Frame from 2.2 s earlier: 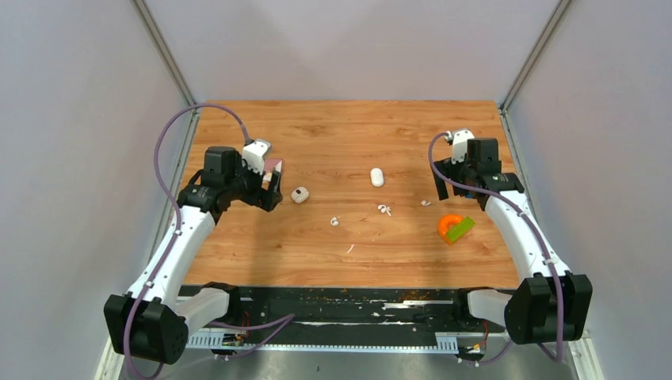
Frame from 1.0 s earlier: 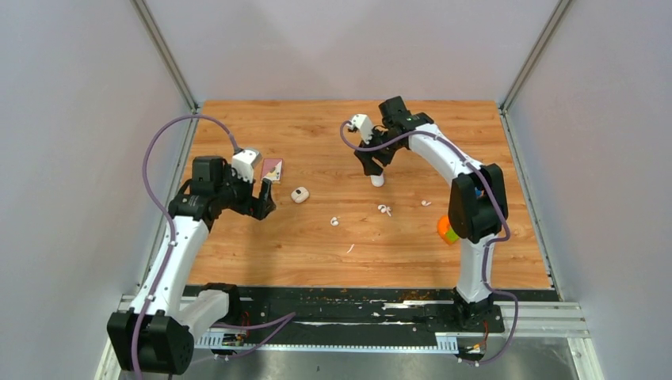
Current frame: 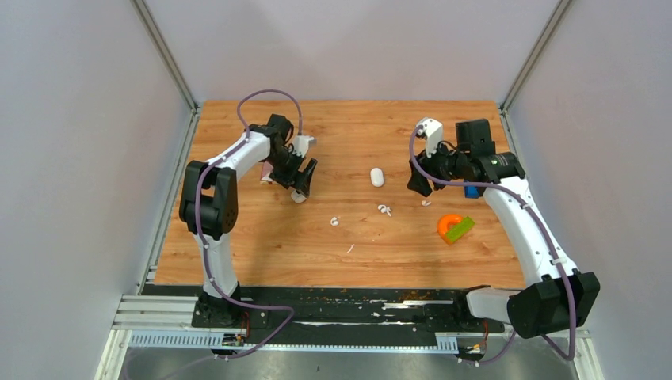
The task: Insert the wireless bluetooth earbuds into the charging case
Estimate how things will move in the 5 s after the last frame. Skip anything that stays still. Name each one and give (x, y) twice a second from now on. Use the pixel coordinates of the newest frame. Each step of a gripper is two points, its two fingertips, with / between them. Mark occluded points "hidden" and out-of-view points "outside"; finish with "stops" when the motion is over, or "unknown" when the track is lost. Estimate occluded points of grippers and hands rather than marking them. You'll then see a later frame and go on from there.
cream charging case: (298, 195) (302, 197) (304, 198) hidden (312, 195) (312, 195) (310, 195) hidden hidden (306, 199) (305, 202)
robot's left gripper: (290, 188)/(308, 195) (295, 196)/(312, 202) (308, 209)/(324, 214) (287, 192)/(304, 199) (262, 192)/(284, 194) (255, 192)/(275, 189) (254, 191)/(274, 187) (256, 191)/(275, 188) (256, 191)/(275, 188) (257, 194)/(276, 191) (257, 197)/(276, 194)
robot's right gripper: (408, 186)/(421, 173) (409, 185)/(423, 174) (410, 191)/(425, 181) (403, 190)/(416, 179) (345, 185)/(351, 168) (319, 200)/(326, 182) (315, 201)/(321, 189) (315, 205)/(319, 190) (317, 207)/(318, 194) (313, 206)/(314, 192) (312, 209)/(311, 198)

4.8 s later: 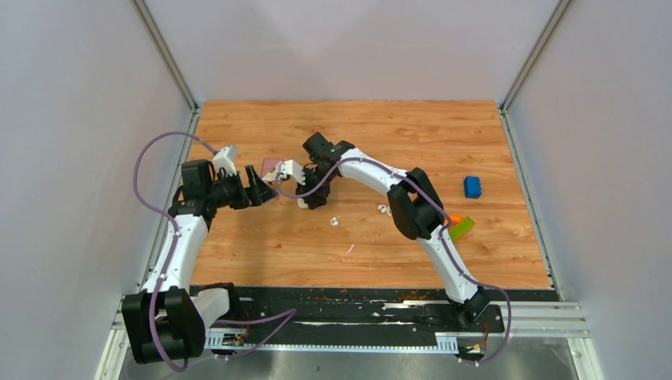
cream charging case: (304, 202) (306, 204) (306, 205) (308, 204) (313, 179) (312, 174) (312, 174) (316, 182) (328, 183) (335, 179) (338, 176)
robot's left gripper: (257, 196)/(276, 192) (257, 199)/(276, 195) (256, 199)/(276, 195) (257, 199)/(276, 195) (291, 182)/(303, 185) (309, 170)/(314, 170) (313, 172)/(314, 172) (312, 181)/(312, 181) (324, 186)/(324, 186) (334, 178)/(334, 178) (337, 173)/(339, 182)
robot's right gripper: (312, 207)/(311, 197) (312, 211)/(311, 197) (312, 213)/(309, 200) (315, 215)/(314, 204) (319, 185)/(320, 170) (318, 182)/(319, 166) (317, 181)/(318, 166) (323, 188)/(324, 166) (339, 187)/(338, 175) (346, 187)/(345, 177) (345, 184)/(344, 178)

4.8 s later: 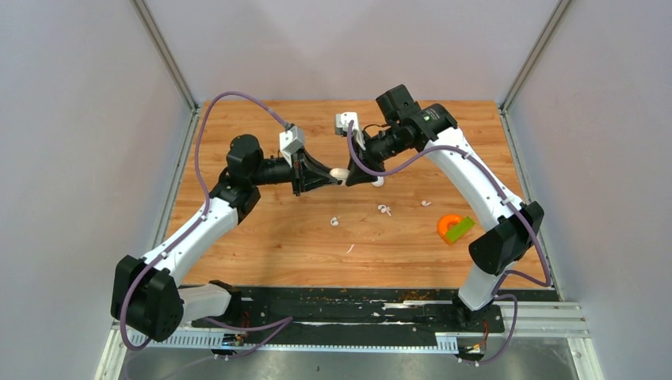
cream charging case: (339, 175) (337, 177) (337, 179) (337, 180) (336, 188) (336, 188) (338, 188) (339, 187) (332, 176) (322, 178) (314, 181)
robot's left gripper: (338, 177)/(338, 178) (337, 177)/(339, 190) (338, 182)/(339, 189) (340, 183)/(341, 188) (339, 192)/(340, 197) (339, 191)/(340, 197) (340, 192)/(341, 198) (341, 192)/(342, 199) (333, 182)/(335, 188) (320, 184)/(322, 190) (311, 187)/(314, 193)
robot's right gripper: (346, 184)/(345, 177) (346, 185)/(346, 178) (348, 185)/(347, 178) (347, 186)/(346, 179) (346, 191)/(348, 174) (343, 197)/(345, 182) (344, 191)/(346, 178) (345, 182)/(348, 168) (394, 171)/(401, 159) (399, 199)/(402, 192) (392, 195)/(394, 191)

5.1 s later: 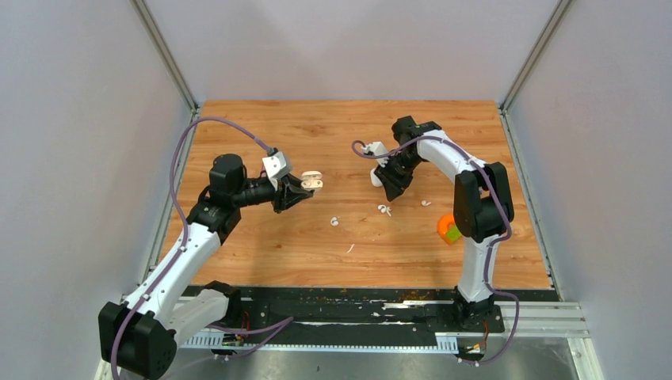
cream charging case: (312, 181) (310, 179) (309, 177) (308, 175) (308, 173) (307, 172) (306, 171) stops
robot's left gripper: (310, 187)/(312, 193) (309, 186)/(312, 191) (308, 184)/(311, 190) (306, 181)/(309, 186) (306, 180)/(309, 186) (305, 180)/(308, 185) (304, 179)/(307, 184) stops
robot's right gripper: (390, 199)/(392, 195) (390, 204)/(395, 197) (395, 216)/(398, 210) (392, 211)/(392, 203) (384, 202)/(388, 196) (383, 211)/(387, 206) (381, 212)/(386, 207) (387, 203)/(392, 197) (392, 198)/(394, 190) (391, 207)/(392, 199) (384, 214)/(385, 206)

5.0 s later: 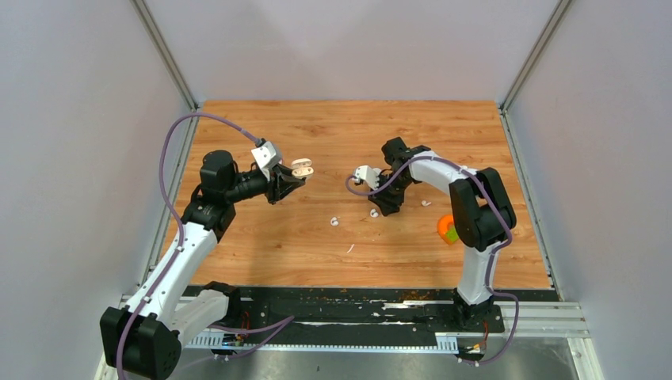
robot's right gripper: (384, 214)/(385, 206) (380, 203)/(383, 196) (382, 207)/(387, 202) (399, 194)/(404, 189) (432, 189)/(437, 184) (433, 198)/(437, 194) (425, 206)/(429, 201) (420, 212)/(424, 207) (419, 199)/(423, 193) (421, 202)/(422, 195) (421, 205)/(422, 200)

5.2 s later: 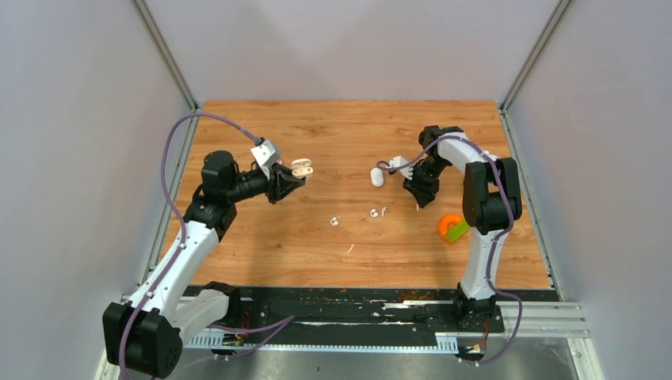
white stem earbud: (418, 206) (418, 206) (416, 206) (411, 206) (407, 206) hidden (289, 224) (244, 248) stops
robot's right gripper: (421, 206)/(421, 201) (420, 207)/(420, 203) (418, 208)/(419, 203) (413, 207)/(414, 203) (409, 201)/(410, 197) (381, 163)/(382, 158) (368, 144)/(368, 143) (376, 171)/(377, 168) (376, 177)/(378, 174) (378, 183)/(380, 180) (380, 203)/(385, 197)

